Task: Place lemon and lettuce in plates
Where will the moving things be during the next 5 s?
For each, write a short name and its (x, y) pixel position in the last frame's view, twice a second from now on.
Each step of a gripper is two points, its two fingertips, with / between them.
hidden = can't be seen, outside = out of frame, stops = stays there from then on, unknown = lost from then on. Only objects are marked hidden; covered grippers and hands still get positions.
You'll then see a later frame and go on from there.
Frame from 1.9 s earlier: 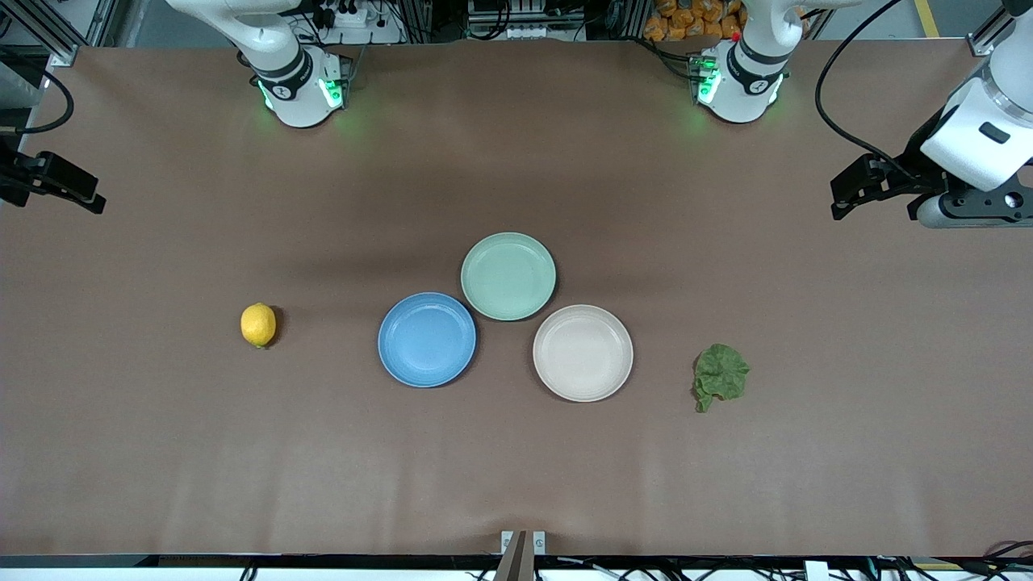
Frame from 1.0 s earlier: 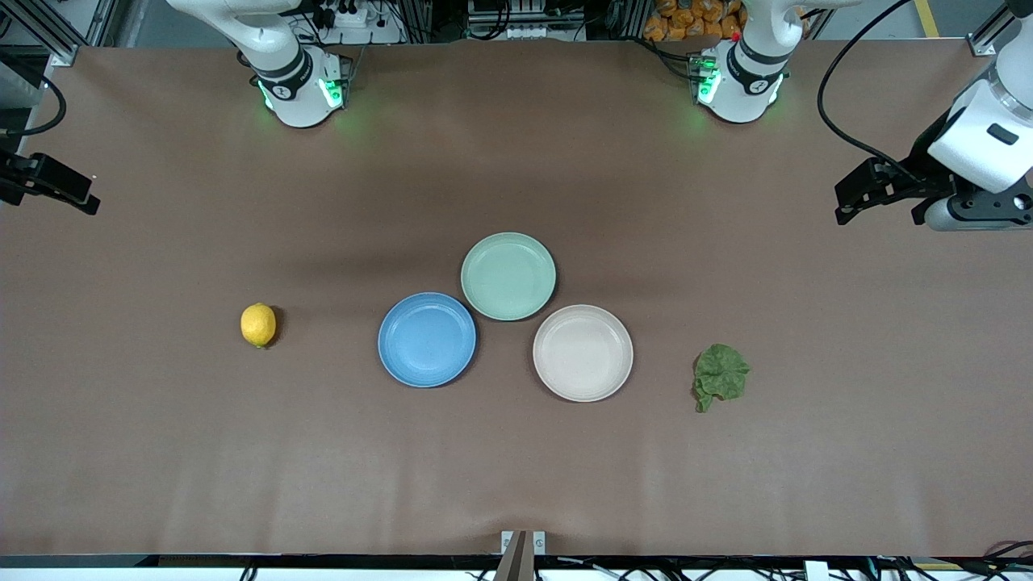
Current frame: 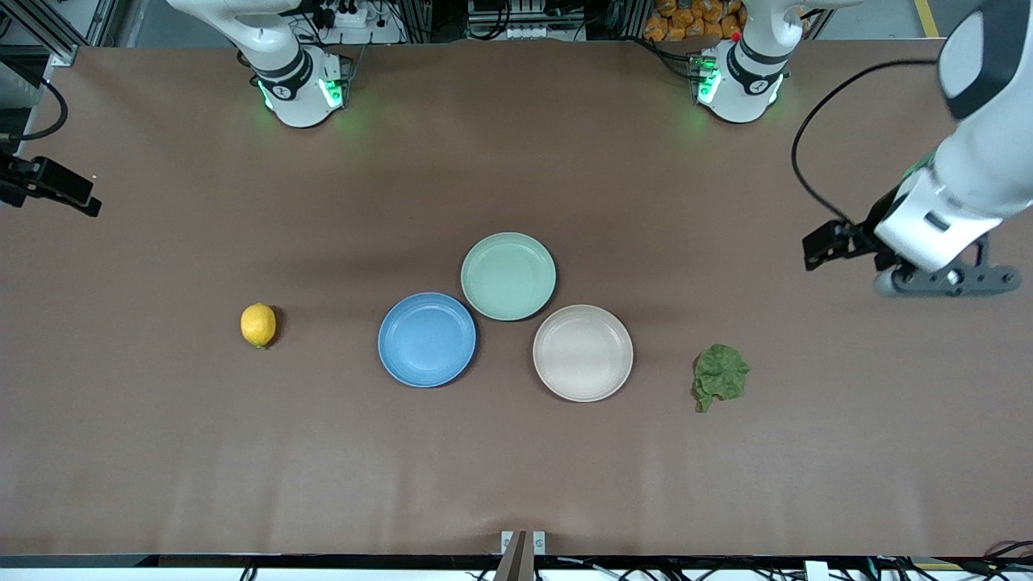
green lettuce leaf: (720, 376) (720, 376) (720, 376) (720, 376) (720, 376) (720, 376) (720, 376) (724, 380) (729, 386) (735, 392) (702, 385)
robot's left gripper: (809, 267)/(873, 266) (784, 316)/(842, 316) (755, 348)/(808, 347) (730, 369)/(779, 371) (714, 376)/(760, 379) (704, 373)/(748, 378) (695, 376)/(735, 381) (707, 384)/(718, 385) (719, 391)/(721, 392) (728, 401)/(731, 401) (712, 395)/(714, 395)
robot's right gripper: (27, 202)/(96, 210) (57, 235)/(121, 243) (109, 264)/(166, 271) (156, 288)/(207, 294) (194, 296)/(241, 300) (216, 305)/(261, 307) (223, 315)/(266, 316) (233, 325)/(274, 326) (239, 327)/(278, 328) (247, 329)/(273, 329) (237, 323)/(264, 324)

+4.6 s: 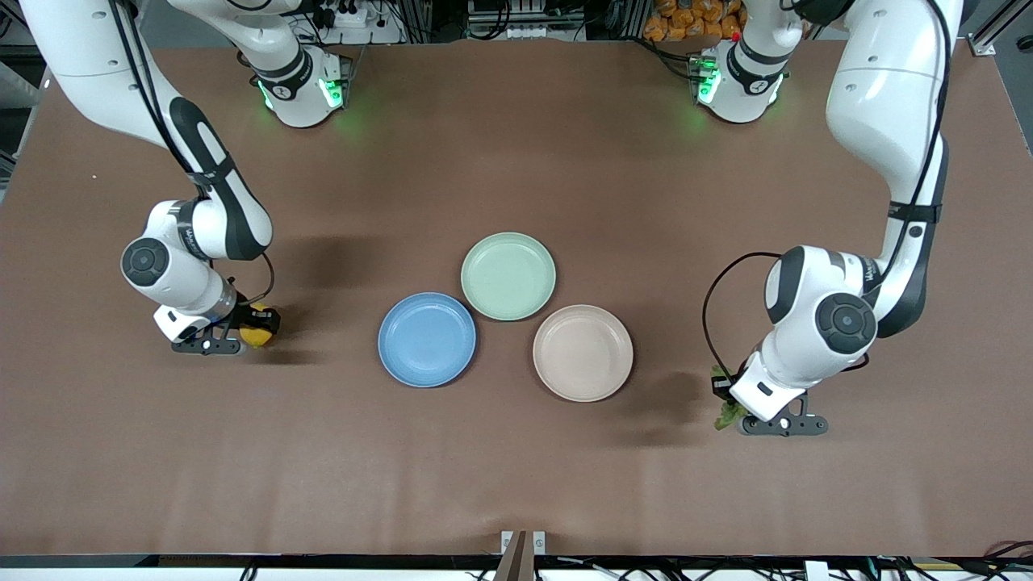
yellow lemon: (257, 328) (275, 329) (293, 331) (340, 334) (380, 339) (400, 338) (415, 335) (424, 332) stops
green lettuce leaf: (736, 394) (692, 382) (648, 370) (617, 358) (593, 353) stops
robot's left gripper: (730, 400)/(732, 400) (703, 393)/(705, 393) (645, 373)/(648, 373) (614, 362)/(617, 362) (583, 348)/(598, 346) (578, 355)/(621, 346) (635, 387)/(677, 372) (700, 388)/(741, 367) (715, 328)/(757, 311) (717, 275)/(758, 259) (739, 284)/(784, 268)
robot's right gripper: (247, 329)/(273, 329) (237, 324)/(264, 324) (275, 333)/(303, 332) (332, 337)/(360, 334) (368, 344)/(396, 340) (397, 342)/(424, 340) (411, 336)/(437, 334) (414, 337)/(440, 335) (405, 339)/(444, 337) (386, 342)/(429, 344) (337, 334)/(382, 336)

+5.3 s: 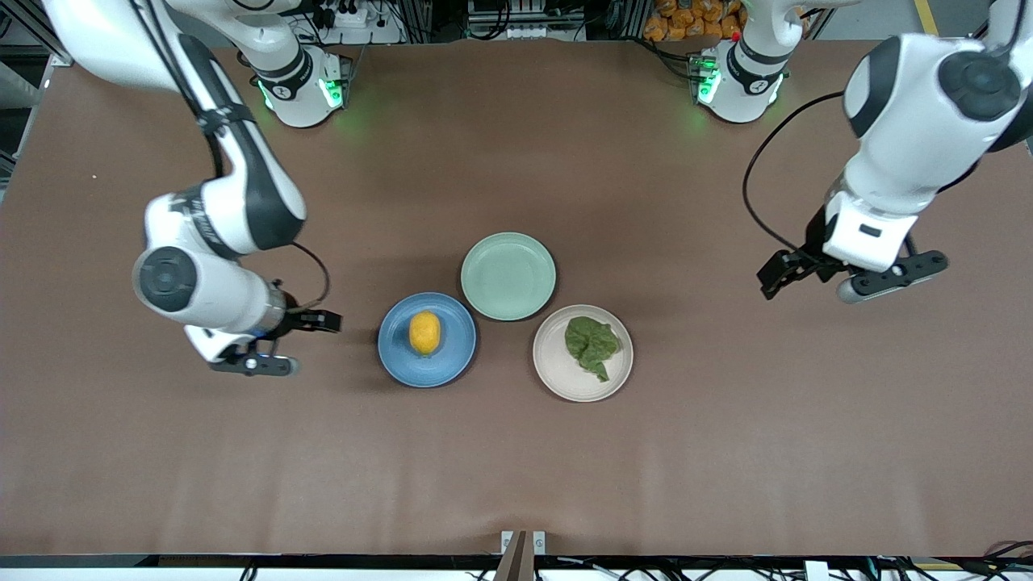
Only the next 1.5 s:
robot's left gripper: (767, 295)/(818, 278) (793, 252)/(856, 248) (810, 221)/(877, 220) (820, 223)/(888, 220)
robot's right gripper: (286, 324)/(333, 326) (217, 307)/(268, 310) (158, 285)/(213, 288) (123, 264)/(183, 268)

